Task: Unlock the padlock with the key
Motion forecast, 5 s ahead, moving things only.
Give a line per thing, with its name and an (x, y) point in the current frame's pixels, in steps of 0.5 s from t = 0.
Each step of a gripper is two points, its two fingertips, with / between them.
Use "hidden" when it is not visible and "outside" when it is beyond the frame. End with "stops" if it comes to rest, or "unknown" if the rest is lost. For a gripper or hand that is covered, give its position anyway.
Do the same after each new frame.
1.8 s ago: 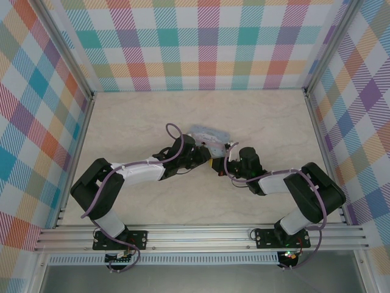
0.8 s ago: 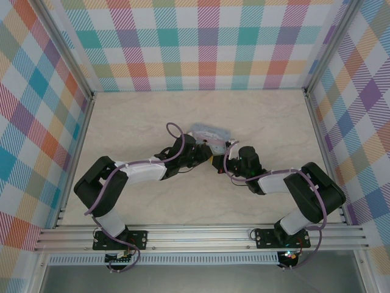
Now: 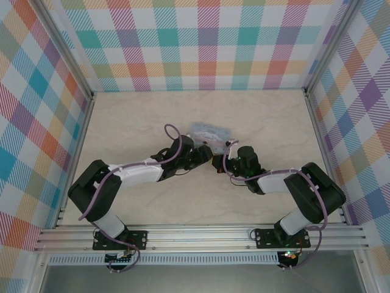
small blue padlock: (207, 148) (205, 151) (203, 153) (203, 153) stops
robot's left gripper: (201, 159)/(211, 154) (184, 157)/(194, 150) (191, 159)/(197, 152) (197, 162)/(201, 156) (202, 159)/(205, 156) stops
robot's right gripper: (211, 157)/(211, 157) (211, 158)/(211, 158) (206, 160)/(206, 160) (206, 161)/(206, 161) (206, 162)/(206, 162) (206, 162)/(207, 162) (214, 158)/(223, 161) (221, 153)/(240, 145) (220, 157)/(238, 143) (210, 172)/(224, 151) (213, 177)/(220, 163)

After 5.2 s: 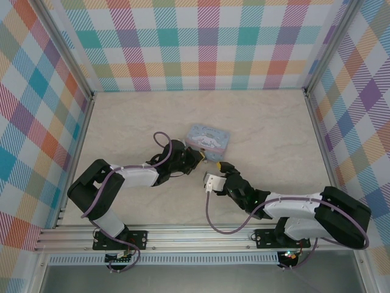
robot's right gripper: (213, 176)/(218, 164) (208, 170)/(212, 162) (205, 165)/(208, 161) (206, 164)/(208, 162) (206, 163)/(208, 161) (206, 162)/(208, 159) (207, 161)/(210, 157) (207, 164)/(209, 159) (206, 160)/(207, 159) stops

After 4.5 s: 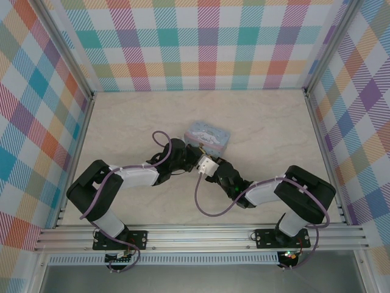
light blue cartoon tin box: (207, 141) (207, 142) (207, 142) (208, 142) (209, 143) (210, 143) (212, 145) (211, 151) (207, 154) (203, 152) (201, 151)
small blue padlock: (202, 151) (203, 154) (205, 158) (207, 160) (208, 160) (210, 161) (211, 162) (216, 165) (216, 168) (214, 167) (213, 165)
robot's left gripper: (203, 154)/(204, 154) (204, 156)/(204, 155) (201, 160)/(204, 155) (181, 157)/(191, 147) (171, 125)/(190, 120) (195, 124)/(208, 123) (201, 128)/(207, 128) (195, 136)/(201, 136) (186, 141)/(192, 141) (175, 141)/(184, 140) (169, 136)/(181, 135)
robot's right gripper: (207, 158)/(208, 157) (207, 160)/(208, 160) (208, 164)/(209, 164) (212, 169)/(212, 169) (213, 169)/(213, 169) (213, 168)/(214, 168) (215, 168)/(215, 168) (221, 171)/(221, 171) (221, 172)/(221, 172) (221, 175)/(221, 175) (218, 174)/(223, 170)

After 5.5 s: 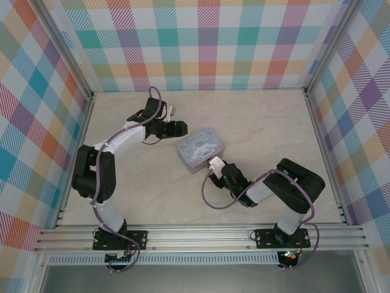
small blue padlock: (211, 164) (211, 164) (213, 164) (214, 165) (216, 165) (218, 166) (219, 166) (219, 167) (218, 166) (217, 163) (217, 159)
robot's left gripper: (173, 133)/(186, 131) (172, 132)/(185, 131) (172, 133)/(185, 132) (177, 130)/(190, 130) (189, 136)/(201, 138) (185, 142)/(197, 144) (185, 142)/(197, 143) (185, 142)/(197, 144) (182, 141)/(195, 144) (180, 142)/(193, 144) (178, 142)/(192, 144)
robot's right gripper: (211, 171)/(218, 164) (212, 167)/(217, 163) (214, 168)/(217, 165) (214, 168)/(217, 166) (216, 169)/(218, 166) (218, 169)/(221, 167) (219, 169)/(221, 167) (218, 170)/(220, 169) (217, 167)/(220, 166) (217, 163)/(219, 163) (216, 160)/(218, 160)

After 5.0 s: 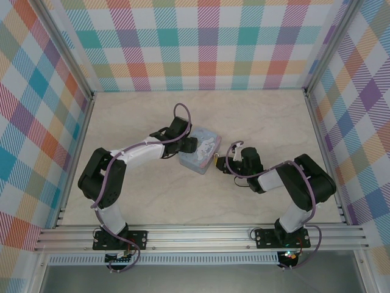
light blue cartoon tin box: (199, 150) (199, 149) (197, 149) (192, 145) (193, 141) (195, 140) stops
small blue padlock: (217, 159) (217, 156) (216, 151) (223, 152) (227, 160) (228, 165) (230, 170) stops
robot's left gripper: (178, 142)/(192, 144) (177, 141)/(191, 144) (174, 141)/(189, 144) (165, 138)/(180, 140) (175, 127)/(189, 131) (164, 122)/(183, 127) (149, 141)/(170, 144) (134, 135)/(158, 136) (114, 152)/(136, 146) (116, 153)/(137, 148) (122, 150)/(143, 149)
robot's right gripper: (216, 160)/(218, 160) (217, 156)/(219, 157) (216, 152)/(218, 152) (222, 152)/(225, 152) (226, 164)/(229, 165) (225, 171)/(228, 172) (227, 171)/(230, 172) (233, 159)/(245, 159) (254, 150)/(276, 153) (259, 150)/(280, 151) (255, 144)/(275, 143)

